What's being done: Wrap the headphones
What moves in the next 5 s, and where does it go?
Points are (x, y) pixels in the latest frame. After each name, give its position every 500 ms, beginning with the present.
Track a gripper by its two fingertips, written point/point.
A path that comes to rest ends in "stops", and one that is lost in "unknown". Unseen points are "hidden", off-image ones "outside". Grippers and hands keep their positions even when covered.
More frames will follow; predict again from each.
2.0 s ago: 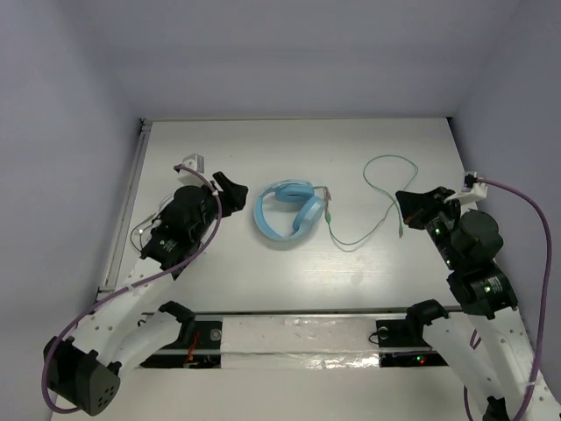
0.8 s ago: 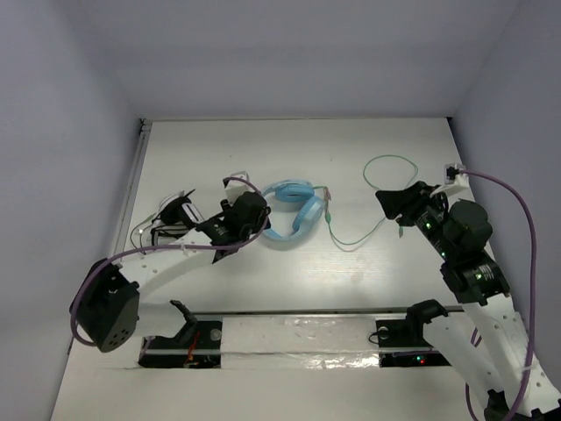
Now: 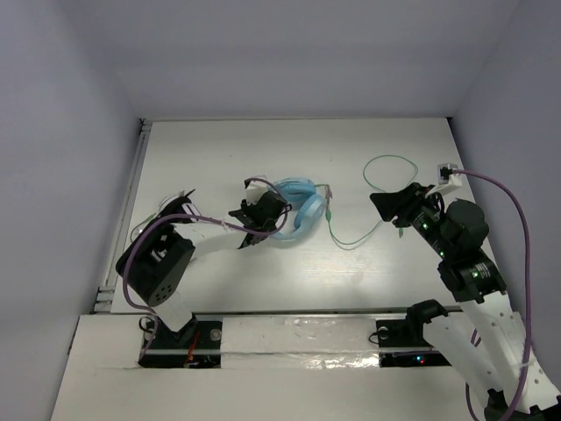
light blue headphones: (291, 208) (291, 208) (291, 208) (294, 208) (298, 168) (292, 131) (295, 115) (288, 101) (285, 95) (278, 82) (279, 99)
green headphone cable: (373, 198) (373, 200) (373, 200) (374, 204) (372, 193) (368, 181) (366, 176) (359, 170) (356, 171) (351, 172) (334, 183)
robot's left gripper: (257, 222)/(266, 221) (249, 211)/(268, 211) (252, 216)/(272, 217) (259, 213)/(263, 213) (260, 177)/(265, 177) (249, 124)/(255, 124) (252, 106)/(258, 107) (245, 89)/(250, 90) (247, 83)/(252, 84) (240, 71)/(244, 71) (246, 105)/(250, 104)
robot's right gripper: (371, 194)/(380, 194) (372, 192)/(380, 193) (370, 191)/(378, 192) (374, 193)/(374, 193) (362, 197)/(367, 197) (347, 196)/(361, 193) (334, 191)/(348, 188) (329, 192)/(342, 188) (324, 189)/(338, 185) (325, 191)/(333, 189) (320, 196)/(320, 196)

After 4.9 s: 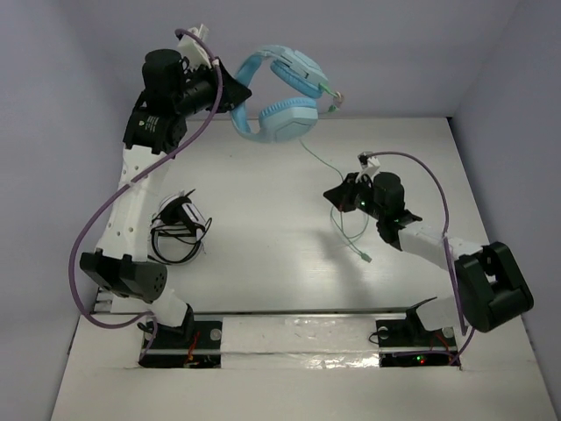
light blue headphones: (281, 94) (274, 113) (281, 133) (296, 195) (307, 218) (307, 228) (308, 236) (303, 209) (297, 177) (293, 154) (290, 138)
green headphone cable: (339, 180) (321, 190) (304, 204) (318, 232) (326, 238) (331, 242) (333, 246) (328, 236) (310, 213) (302, 195) (298, 177)
robot's left gripper: (246, 91)/(250, 90) (244, 117)/(248, 116) (244, 143)/(248, 141) (264, 189)/(268, 189) (273, 203)/(277, 205) (280, 208)/(284, 210) (287, 206)/(291, 210) (279, 185)/(283, 187) (273, 156)/(277, 158) (267, 130)/(271, 131) (263, 115)/(266, 116)
robot's right gripper: (323, 194)/(323, 194) (323, 204)/(323, 204) (288, 228)/(288, 228) (320, 206)/(320, 206) (342, 196)/(342, 196) (351, 186)/(351, 186) (346, 184)/(346, 184) (340, 183)/(342, 183) (315, 199)/(325, 196) (305, 202)/(321, 197) (297, 209)/(311, 204)

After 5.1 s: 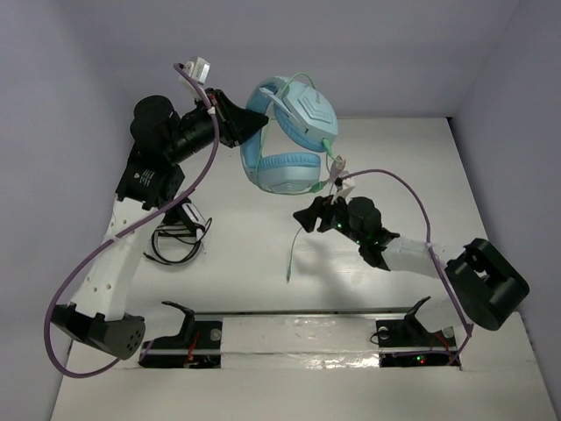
light blue headphones: (290, 135) (290, 128) (276, 128) (273, 151) (280, 148) (281, 164) (280, 198) (271, 183) (273, 146) (271, 123) (264, 137)
green headphone cable: (298, 173) (298, 169) (296, 177) (295, 195) (297, 189) (303, 187) (306, 196) (295, 196) (284, 180) (284, 184) (278, 193)
robot's left gripper: (264, 114)/(267, 115) (261, 112)/(265, 112) (240, 131)/(244, 130) (234, 159)/(238, 157) (244, 153)/(248, 152) (248, 168)/(252, 167) (249, 190)/(253, 190) (248, 172)/(251, 173) (250, 141)/(253, 140) (242, 126)/(246, 125) (230, 145)/(234, 143)
robot's right gripper: (294, 212)/(307, 208) (293, 210)/(293, 210) (284, 237)/(284, 237) (279, 266)/(279, 266) (300, 259)/(300, 259) (327, 224)/(327, 224) (349, 197)/(349, 197) (336, 205)/(336, 205) (314, 220)/(314, 220) (296, 243)/(296, 243) (290, 249)/(290, 249)

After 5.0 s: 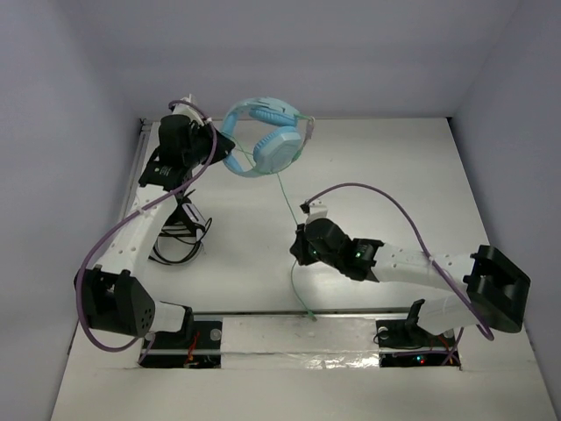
light blue headphones: (264, 137) (268, 194) (270, 199) (270, 188) (268, 155) (265, 127) (263, 144) (277, 186) (289, 220) (295, 233) (297, 235)
green headphone cable: (278, 193) (286, 185) (308, 172) (313, 172) (300, 176) (281, 175) (274, 188) (291, 209) (301, 232) (308, 244) (307, 241)
robot's left gripper: (230, 145)/(234, 143) (235, 190)/(239, 190) (237, 193)/(241, 194) (239, 187)/(243, 188) (230, 138)/(234, 138) (226, 129)/(231, 127) (225, 152)/(229, 150) (242, 186)/(247, 186) (260, 203)/(264, 205) (262, 211)/(267, 214) (265, 209)/(269, 212)
robot's right gripper: (291, 249)/(291, 249) (330, 194)/(330, 194) (372, 166)/(372, 166) (373, 171)/(373, 171) (342, 205)/(342, 205) (300, 233)/(300, 233) (268, 253)/(268, 253) (286, 232)/(286, 232) (312, 218)/(312, 218) (335, 200)/(335, 200) (342, 189)/(343, 189)

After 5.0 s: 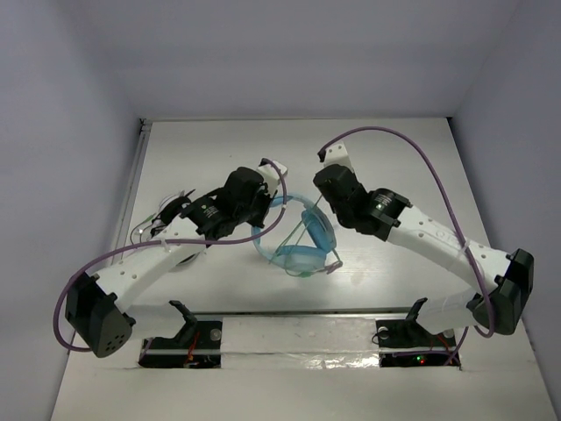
light blue headphones: (296, 234) (300, 243) (297, 240) (304, 227) (311, 211) (319, 186) (328, 187) (327, 191) (329, 187) stops
green headphone cable: (307, 240) (309, 245) (302, 245) (308, 232) (315, 217) (327, 194) (333, 192) (334, 194) (337, 190) stops
robot's left gripper: (264, 209)/(268, 211) (272, 216)/(275, 219) (273, 207)/(277, 211) (278, 195)/(282, 198) (280, 182)/(285, 185) (282, 173)/(286, 174) (292, 185)/(297, 184) (292, 195)/(296, 194) (290, 180)/(305, 178) (270, 154)/(299, 149) (207, 146)/(241, 143)
robot's right gripper: (342, 189)/(343, 189) (334, 186)/(334, 186) (328, 194)/(328, 194) (319, 192)/(330, 188) (314, 205)/(317, 204) (315, 221)/(315, 221) (323, 228)/(323, 228) (326, 241)/(335, 245) (366, 204)/(366, 204) (419, 192)/(435, 194) (442, 198)/(461, 204)

